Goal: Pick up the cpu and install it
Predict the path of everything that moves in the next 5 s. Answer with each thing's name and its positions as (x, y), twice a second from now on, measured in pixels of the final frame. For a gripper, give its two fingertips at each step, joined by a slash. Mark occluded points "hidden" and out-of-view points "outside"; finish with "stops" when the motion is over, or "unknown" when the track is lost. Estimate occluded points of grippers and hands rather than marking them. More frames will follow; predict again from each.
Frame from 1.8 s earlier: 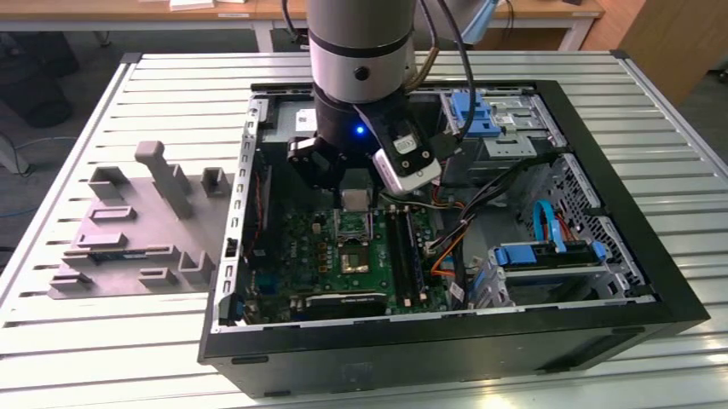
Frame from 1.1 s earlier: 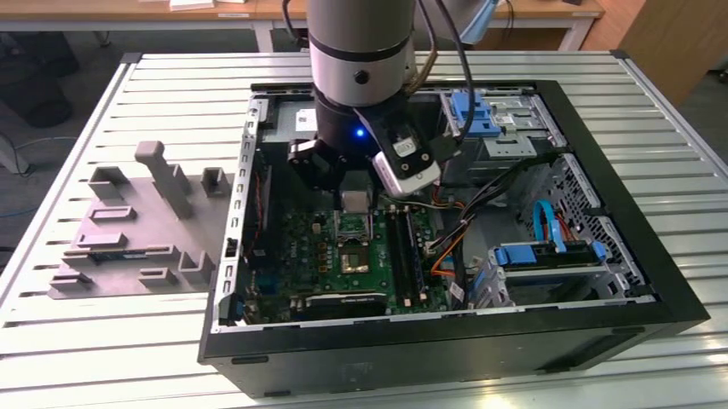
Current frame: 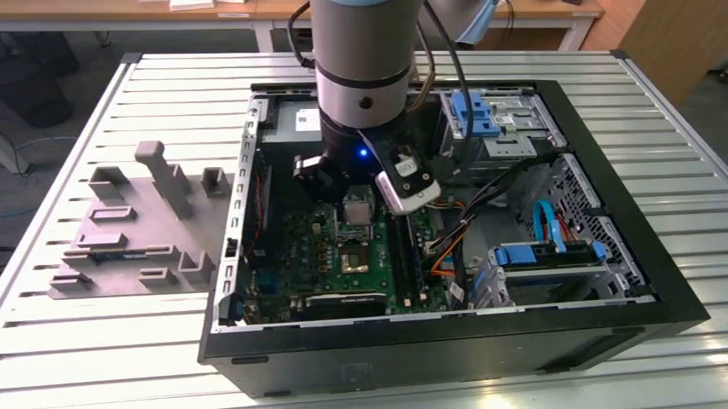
square silver CPU: (357, 214) (358, 219) (358, 223) (358, 226) (358, 226) (358, 226) (358, 229) (358, 233) (358, 239) stops
gripper: (375, 216)/(345, 217) (376, 222)/(346, 223) (376, 227)/(346, 229) (376, 229)/(347, 231) (376, 229)/(347, 230) (376, 229)/(347, 230) (376, 229)/(347, 231) (376, 237)/(347, 239) (376, 242)/(347, 244) stops

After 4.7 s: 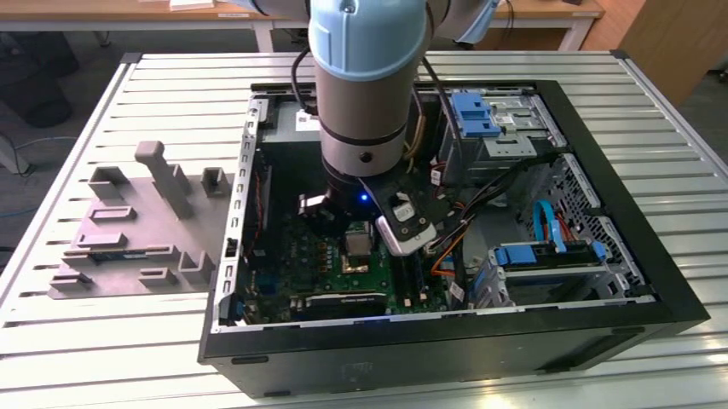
square silver CPU: (358, 244) (358, 244) (358, 244) (358, 247) (357, 250) (356, 253) stops
gripper: (376, 247)/(347, 249) (376, 247)/(347, 249) (376, 247)/(347, 249) (376, 249)/(347, 251) (375, 253)/(347, 255) (373, 255)/(345, 257) (373, 256)/(345, 258) stops

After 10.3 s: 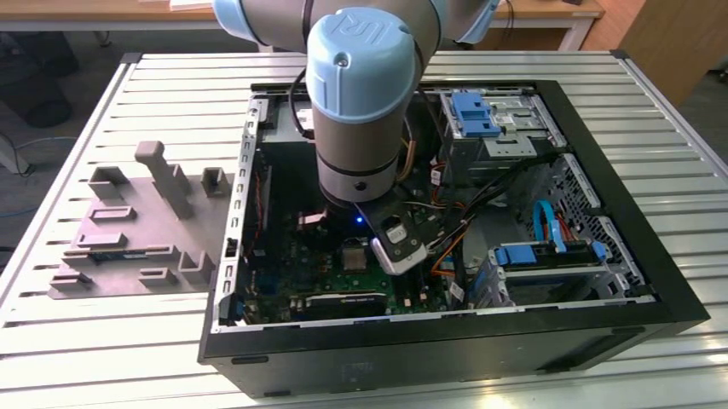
gripper: (376, 258)/(340, 261) (376, 257)/(340, 260) (376, 255)/(340, 258) (375, 253)/(341, 255) (369, 253)/(347, 254) (362, 253)/(354, 254) (358, 254)/(358, 254) (358, 253)/(358, 253) (358, 253)/(358, 253) (358, 253)/(358, 253) (358, 248)/(358, 248)

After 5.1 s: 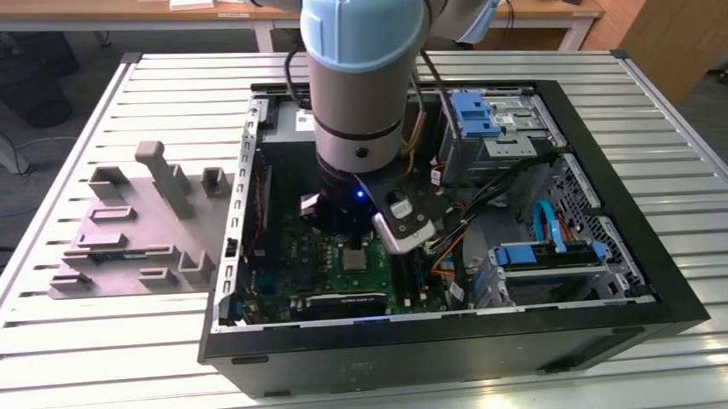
gripper: (358, 246)/(358, 246) (358, 239)/(358, 239) (358, 240)/(357, 240) (358, 240)/(357, 240) (357, 241)/(357, 241) (359, 240)/(358, 240) (363, 236)/(362, 236) (366, 230)/(365, 230) stops

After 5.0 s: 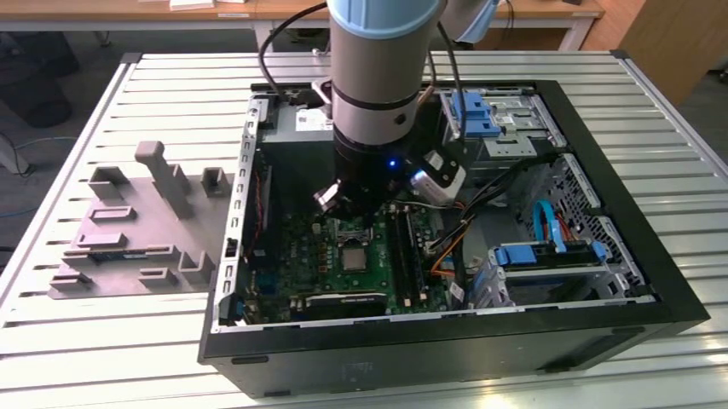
gripper: (367, 226)/(366, 226) (367, 217)/(367, 217) (367, 217)/(367, 218) (369, 217)/(369, 217) (376, 211)/(376, 211) (381, 207)/(380, 208) (380, 208)/(379, 209) (382, 209)/(381, 209) (383, 208)/(383, 209) (383, 208)/(383, 208) (382, 202)/(382, 202)

